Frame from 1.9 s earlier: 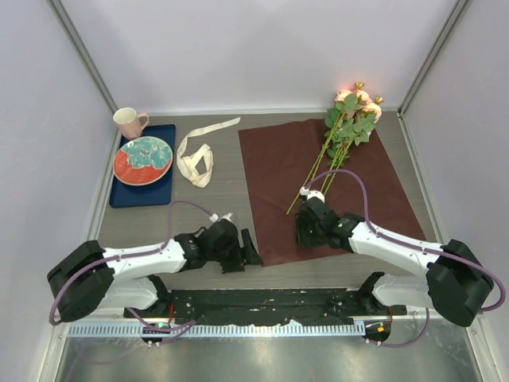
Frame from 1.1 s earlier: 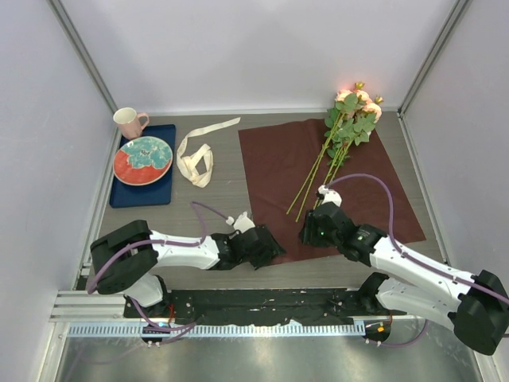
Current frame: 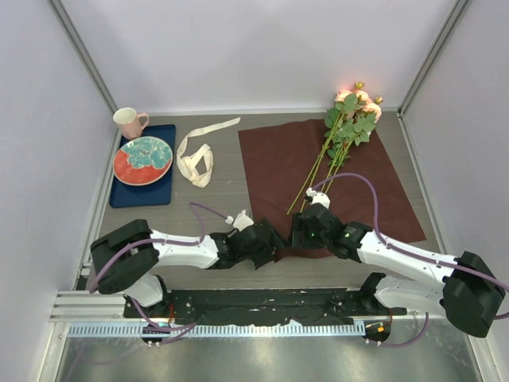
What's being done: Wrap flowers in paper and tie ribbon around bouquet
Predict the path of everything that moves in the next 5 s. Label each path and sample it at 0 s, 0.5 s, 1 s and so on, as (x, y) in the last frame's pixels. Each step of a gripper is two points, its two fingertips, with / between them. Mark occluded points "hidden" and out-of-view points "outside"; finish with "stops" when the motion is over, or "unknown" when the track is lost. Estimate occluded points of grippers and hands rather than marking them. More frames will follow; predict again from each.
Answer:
red and brown wrapping paper: (325, 189) (326, 186) (327, 183) (325, 180) (321, 177) (319, 177) stops
robot's left gripper: (272, 257)/(288, 245) (275, 251)/(278, 249) (281, 232)/(281, 232) (294, 202)/(294, 201) (292, 196)/(293, 195) (288, 194)/(288, 194) (283, 192)/(287, 187) (262, 187)/(274, 175) (257, 199)/(262, 195) (263, 188)/(266, 186) (262, 187)/(262, 187)
robot's right gripper: (289, 240)/(305, 239) (297, 242)/(314, 242) (306, 236)/(325, 240) (314, 219)/(333, 224) (298, 209)/(317, 207) (292, 203)/(307, 200) (292, 199)/(294, 199) (291, 190)/(291, 190) (291, 188)/(291, 188) (293, 183)/(293, 183) (295, 184)/(296, 184)

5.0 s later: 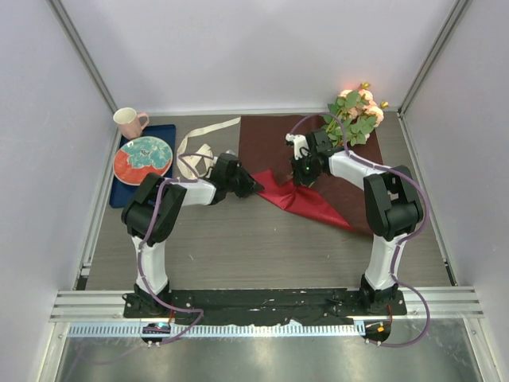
robot's left gripper: (262, 187)/(262, 187) (261, 188)/(261, 188) (262, 188)/(262, 188) (264, 188)/(264, 188) (264, 188)/(264, 188) (264, 188)/(264, 188) (264, 189)/(264, 189) (264, 188)/(264, 188) (262, 187)/(262, 187) (236, 191)/(246, 181) (245, 187)/(249, 184)
robot's right gripper: (295, 184)/(296, 184) (308, 182)/(325, 182) (288, 200)/(290, 200) (319, 226)/(320, 227) (332, 231)/(334, 232) (316, 224)/(318, 225) (333, 226)/(336, 229) (280, 181)/(286, 182) (269, 192)/(269, 192) stops

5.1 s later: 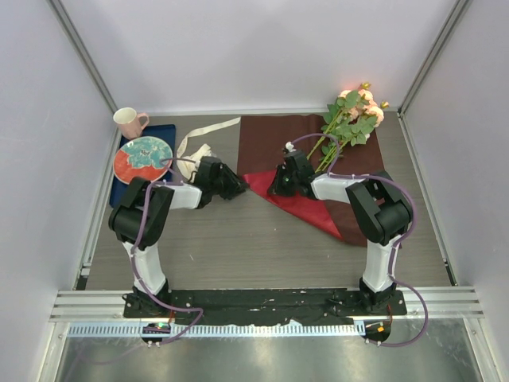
red and brown wrapping paper: (318, 174) (318, 174) (318, 174) (318, 174) (318, 174) (318, 174) (318, 174) (322, 176) (327, 178) (332, 181) (338, 183)
robot's left gripper: (245, 190)/(249, 186) (257, 187)/(257, 187) (245, 180)/(245, 180) (235, 182)/(235, 182) (231, 190)/(240, 179) (245, 186)/(251, 178) (245, 182)/(246, 181) (249, 186)/(249, 186) (263, 192)/(263, 192) (279, 196)/(279, 196) (298, 197)/(298, 197)
robot's right gripper: (270, 192)/(270, 192) (270, 192)/(270, 192) (270, 192)/(270, 192) (269, 192)/(269, 192) (268, 192)/(268, 192) (268, 191)/(268, 191) (268, 191)/(268, 191) (271, 193)/(271, 193) (282, 203)/(282, 203) (292, 213)/(292, 213) (301, 212)/(301, 212)

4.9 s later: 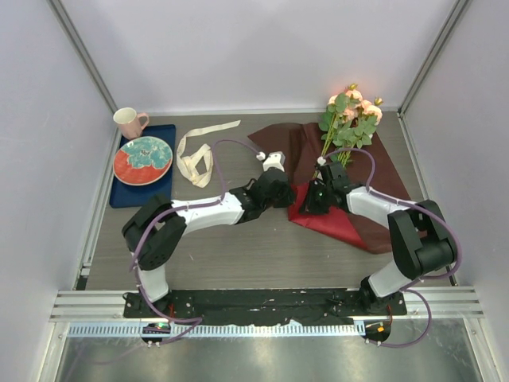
red and brown wrapping paper: (337, 183) (344, 185) (350, 186) (354, 187) (356, 188) stops
robot's left gripper: (295, 196)/(295, 196) (311, 204)/(311, 204) (313, 210)/(313, 210) (314, 211)/(314, 211) (311, 215)/(320, 215) (305, 198)/(309, 197) (308, 212)/(311, 210) (308, 212)/(315, 210) (316, 208)/(320, 206) (316, 212)/(322, 209) (325, 206)/(328, 205)
robot's right gripper: (300, 212)/(300, 212) (311, 211)/(311, 211) (322, 202)/(331, 206) (314, 184)/(327, 188) (333, 171)/(334, 171) (332, 175)/(333, 175) (337, 179)/(343, 183) (339, 184)/(354, 192) (335, 224)/(337, 225) (337, 226)/(338, 227) (344, 210)/(348, 212)

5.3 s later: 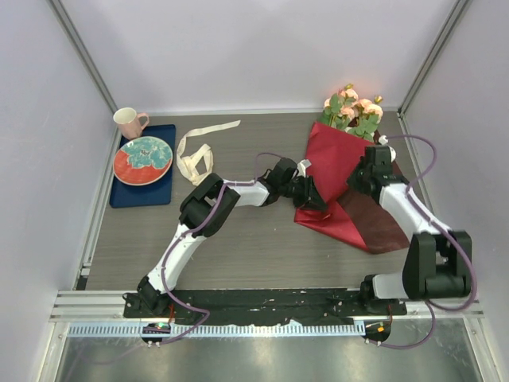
red and brown wrapping paper: (359, 189) (357, 189) (352, 190) (345, 190) stops
robot's left gripper: (324, 210)/(328, 208) (323, 210)/(329, 207) (322, 212)/(327, 209) (316, 214)/(322, 211) (317, 191)/(323, 189) (288, 187)/(293, 185) (299, 195)/(304, 193) (305, 198)/(308, 197) (308, 217)/(310, 215) stops
robot's right gripper: (347, 182)/(349, 183) (344, 179)/(344, 179) (334, 183)/(334, 183) (330, 184)/(338, 188) (315, 221)/(324, 224) (304, 240)/(304, 240) (317, 237)/(317, 237) (320, 231)/(320, 231) (321, 233)/(321, 233) (370, 215)/(385, 238) (396, 227)/(408, 250)

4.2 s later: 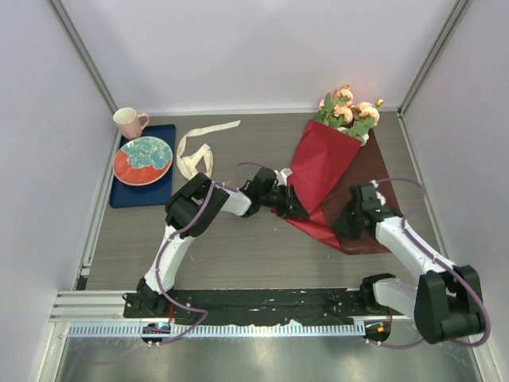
red and brown wrapping paper: (343, 190) (343, 190) (343, 190) (341, 190) (335, 182) (329, 173) (325, 168) (325, 166) (324, 166) (322, 167) (320, 167)
robot's left gripper: (308, 216)/(309, 215) (308, 216)/(308, 216) (308, 216)/(308, 216) (308, 216)/(308, 215) (308, 216)/(308, 216) (307, 216)/(308, 215) (307, 216)/(308, 216) (305, 214)/(307, 213) (292, 211)/(298, 207) (280, 192)/(291, 185) (275, 193)/(290, 188)
robot's right gripper: (333, 227)/(340, 233) (397, 222)/(408, 247) (392, 231)/(403, 252) (396, 235)/(398, 238) (384, 202)/(384, 202) (373, 170)/(373, 170) (352, 144)/(352, 144) (340, 139)/(340, 139) (329, 138)/(329, 138) (324, 135)/(324, 135) (323, 134)/(323, 134)

